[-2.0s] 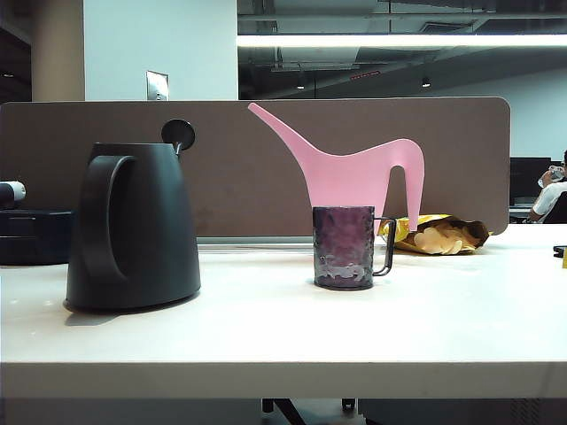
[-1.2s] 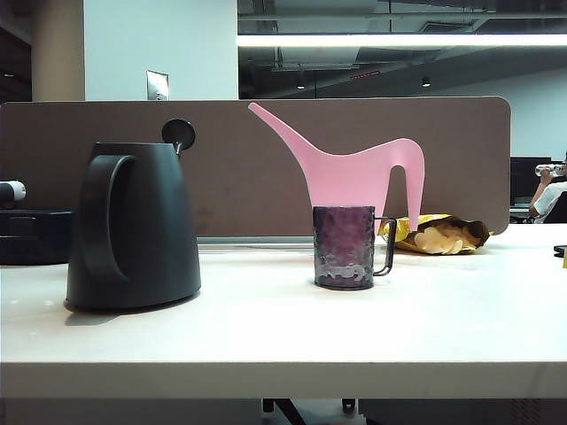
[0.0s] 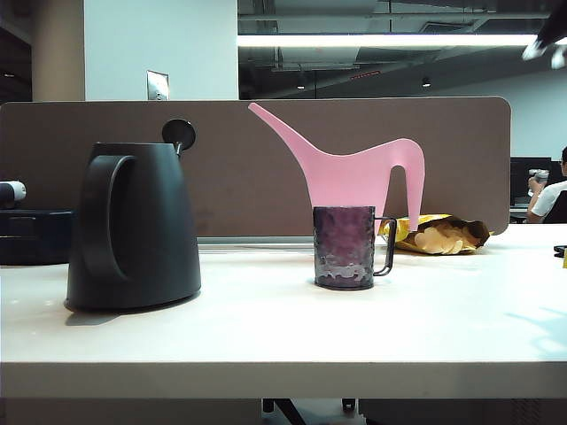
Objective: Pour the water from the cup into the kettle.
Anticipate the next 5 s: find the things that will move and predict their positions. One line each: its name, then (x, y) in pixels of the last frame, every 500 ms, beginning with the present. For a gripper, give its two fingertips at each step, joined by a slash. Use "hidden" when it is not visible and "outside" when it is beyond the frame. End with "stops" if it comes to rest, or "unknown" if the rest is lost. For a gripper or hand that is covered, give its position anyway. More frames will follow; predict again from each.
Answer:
dark textured glass mug: (347, 247) (347, 247) (347, 247) (347, 247) (347, 247) (344, 247) (346, 220) (349, 171) (288, 99) (230, 85) (202, 82)
robot's right gripper: (531, 46)/(556, 55) (457, 133)/(515, 151) (408, 213)/(460, 230) (390, 238)/(440, 253) (379, 238)/(427, 252) (366, 251)/(410, 264) (379, 254)/(380, 254) (379, 192)/(381, 193) (317, 109)/(318, 109) (262, 71)/(263, 70) (228, 73)/(229, 73)

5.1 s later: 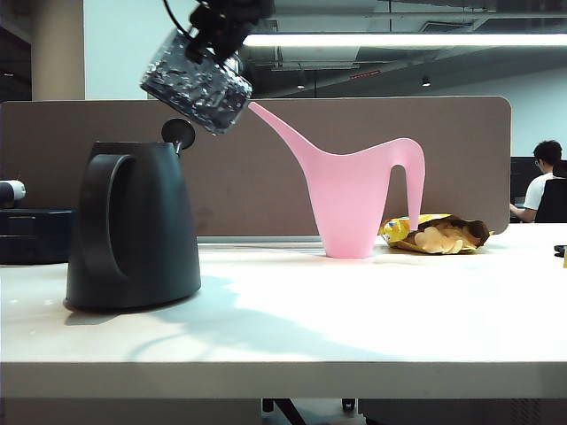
dark textured glass mug: (197, 81) (189, 104) (183, 91) (177, 102) (181, 100) (176, 100) (175, 102) (169, 95) (203, 85) (266, 80) (319, 99)
robot's right gripper: (218, 63)/(219, 62) (200, 77)/(200, 76) (194, 60)/(194, 58) (184, 74)/(184, 73) (182, 70)/(182, 68) (176, 68)/(176, 66) (177, 70)/(176, 69) (172, 73)/(172, 72) (224, 2)/(224, 1) (323, 8)/(324, 7) (347, 112)/(348, 112)

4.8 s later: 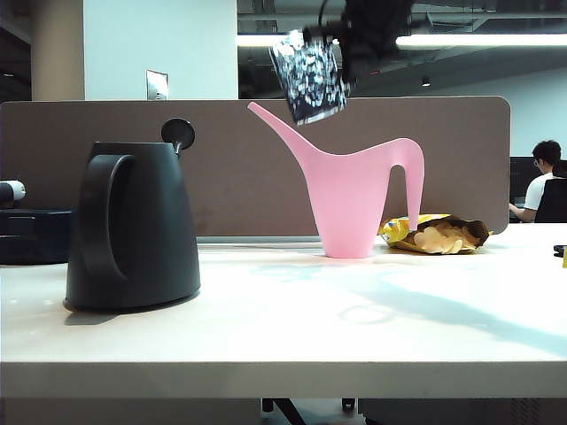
dark textured glass mug: (310, 77) (339, 146) (345, 202) (341, 236) (342, 242) (347, 242) stops
robot's right gripper: (339, 79)/(340, 79) (380, 156)/(381, 156) (371, 219)/(372, 219) (369, 243)/(371, 243) (372, 258)/(381, 259) (377, 248)/(396, 249) (388, 244)/(407, 245) (413, 187)/(424, 187) (524, 103)/(525, 103) outside outside

